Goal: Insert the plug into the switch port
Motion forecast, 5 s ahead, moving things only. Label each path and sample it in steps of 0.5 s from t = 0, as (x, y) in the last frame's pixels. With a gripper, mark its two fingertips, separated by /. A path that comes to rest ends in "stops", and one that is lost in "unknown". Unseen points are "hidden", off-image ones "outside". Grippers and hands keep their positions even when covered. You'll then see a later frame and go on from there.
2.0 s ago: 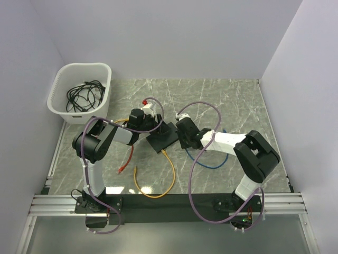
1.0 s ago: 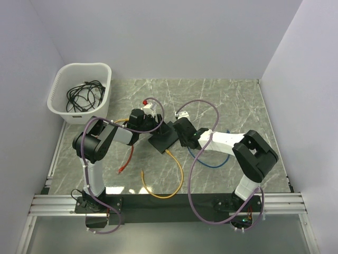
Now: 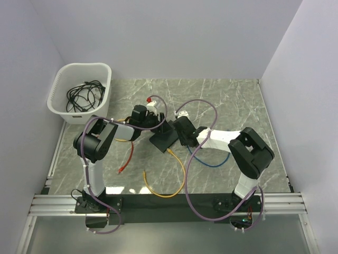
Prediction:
yellow network cable: (165, 173) (159, 173) (150, 172) (144, 171) (146, 172) (148, 173) (150, 175) (151, 176) (155, 177) (158, 175) (159, 175)
robot's left gripper: (165, 127)/(172, 129) (168, 125)/(175, 128) (168, 125)/(175, 129) (169, 126)/(175, 130) (167, 127)/(173, 131) (167, 128)/(172, 130) (167, 128)/(172, 130) (172, 131)/(176, 133) (175, 131)/(179, 133) (175, 128)/(179, 130) (177, 126)/(181, 128)
robot's right gripper: (185, 139)/(185, 139) (184, 142)/(184, 142) (184, 142)/(184, 142) (181, 143)/(181, 143) (181, 143)/(182, 143) (182, 143)/(182, 143) (182, 144)/(182, 144) (185, 147)/(185, 147) (188, 147)/(188, 147) (188, 142)/(188, 142) (187, 141)/(188, 140)

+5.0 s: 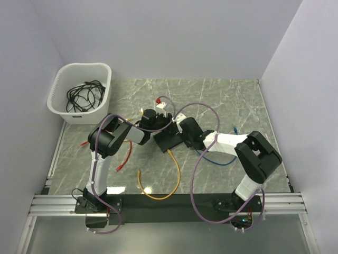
yellow network cable: (127, 126) (127, 126) (127, 126) (127, 126) (127, 126) (127, 126) (126, 125) (129, 126) (138, 131) (146, 135) (150, 137)
robot's left gripper: (177, 126)/(181, 128) (179, 126)/(183, 127) (162, 119)/(167, 119) (150, 114)/(155, 113) (140, 112)/(146, 112) (139, 111)/(145, 111) (143, 111)/(143, 111) (145, 104)/(145, 104) (150, 108)/(150, 108) (149, 117)/(149, 117) (149, 119)/(149, 119)
robot's right gripper: (185, 141)/(188, 139) (171, 138)/(184, 130) (172, 125)/(187, 119) (172, 127)/(186, 121) (171, 128)/(185, 122) (171, 129)/(185, 123) (171, 130)/(184, 125) (171, 132)/(184, 126) (166, 135)/(176, 126) (158, 133)/(168, 126) (149, 127)/(158, 122)

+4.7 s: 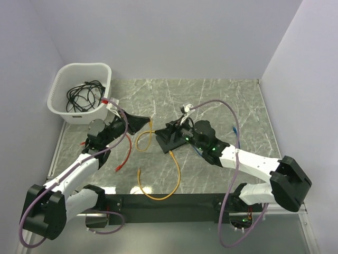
yellow network cable: (149, 136) (151, 137) (153, 138) (155, 137) (157, 137) (157, 137) (156, 136) (154, 133) stops
robot's left gripper: (149, 118)/(149, 118) (149, 119)/(149, 119) (140, 116)/(146, 118) (140, 115)/(148, 114) (148, 120)/(153, 119) (150, 119)/(151, 119) (147, 118)/(149, 118) (147, 120)/(148, 121) (155, 127)/(156, 128) stops
robot's right gripper: (155, 131)/(165, 125) (149, 126)/(151, 125) (151, 130)/(151, 130) (150, 130)/(150, 130) (151, 129)/(151, 129) (151, 130)/(151, 130) (146, 136)/(153, 129) (154, 135)/(153, 126) (153, 136)/(150, 133) stops

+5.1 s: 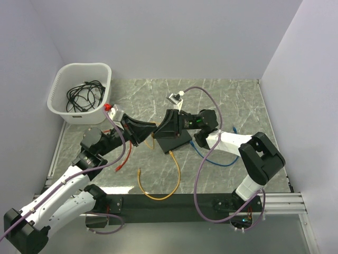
yellow network cable: (154, 135) (154, 136) (154, 138) (159, 137) (191, 132) (220, 136) (212, 155) (215, 157) (213, 155) (209, 153) (204, 151)
robot's left gripper: (155, 124)/(156, 125) (155, 124)/(155, 125) (155, 123)/(156, 124) (152, 119)/(157, 124) (136, 115)/(146, 120) (137, 116)/(148, 118) (140, 115)/(151, 115) (150, 121)/(159, 120) (156, 125)/(163, 125) (161, 128)/(167, 128) (163, 130)/(168, 130)
robot's right gripper: (153, 136)/(151, 135) (152, 135)/(151, 135) (151, 134)/(151, 134) (151, 134)/(151, 134) (174, 108)/(175, 107) (191, 126)/(191, 126) (184, 148)/(185, 148) (183, 154)/(184, 154) (181, 152)/(182, 151) (179, 151)/(180, 150) (178, 150)/(179, 149)

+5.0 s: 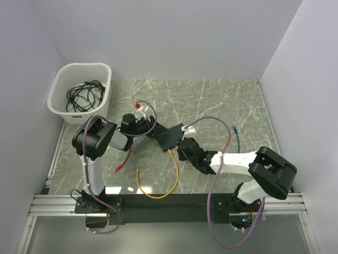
black network switch: (173, 138) (174, 136) (174, 135) (176, 135) (177, 135) (179, 134) (180, 133) (181, 131) (177, 134) stops
yellow network cable: (157, 174) (157, 172) (156, 170) (160, 170) (165, 170) (169, 170) (176, 169) (182, 167) (178, 171) stops
blue network cable: (214, 146) (214, 146) (214, 146) (216, 144) (218, 142) (220, 140) (221, 132) (221, 124) (218, 126) stops
yellow network cable: (204, 151) (200, 151) (199, 151) (201, 149) (203, 147) (205, 145) (205, 141) (206, 137) (203, 144) (195, 147) (189, 150)
robot's left gripper: (163, 130)/(168, 130) (165, 128)/(170, 129) (167, 127)/(172, 129) (169, 129)/(173, 131) (171, 129)/(174, 132) (171, 129)/(174, 131) (172, 128)/(174, 130) (173, 127)/(177, 131) (168, 130)/(172, 133) (158, 127)/(163, 129) (157, 125)/(160, 127)
robot's right gripper: (178, 150)/(179, 149) (177, 151)/(178, 150) (176, 150)/(177, 150) (178, 150)/(179, 150) (183, 149)/(184, 148) (186, 147)/(187, 147) (189, 144)/(190, 144) (185, 137)/(185, 136) (181, 141)/(182, 141) (174, 140)/(175, 140) (169, 137)/(169, 137)

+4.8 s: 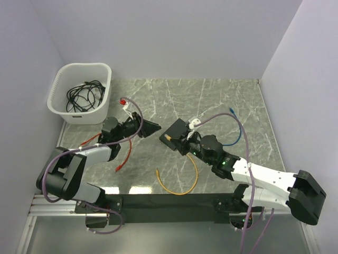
yellow network cable: (190, 148) (187, 153) (185, 158) (184, 159) (183, 158) (182, 152) (181, 150) (181, 150) (182, 151) (185, 156) (186, 162)
robot's left gripper: (158, 125)/(160, 127) (156, 124)/(159, 126) (144, 122)/(150, 124) (142, 123)/(148, 124) (142, 125)/(148, 125) (148, 134)/(152, 135) (157, 139)/(159, 139) (160, 140)/(162, 140) (161, 140)/(161, 140) (161, 142)/(161, 142) (163, 142)/(163, 142)
robot's right gripper: (171, 139)/(171, 138) (167, 137)/(167, 137) (161, 162)/(171, 154) (166, 166)/(171, 162) (165, 166)/(165, 166) (163, 151)/(163, 151) (163, 151)/(163, 151) (164, 150)/(164, 150) (163, 150)/(165, 147) (169, 143)/(173, 135) (167, 150)/(168, 143)

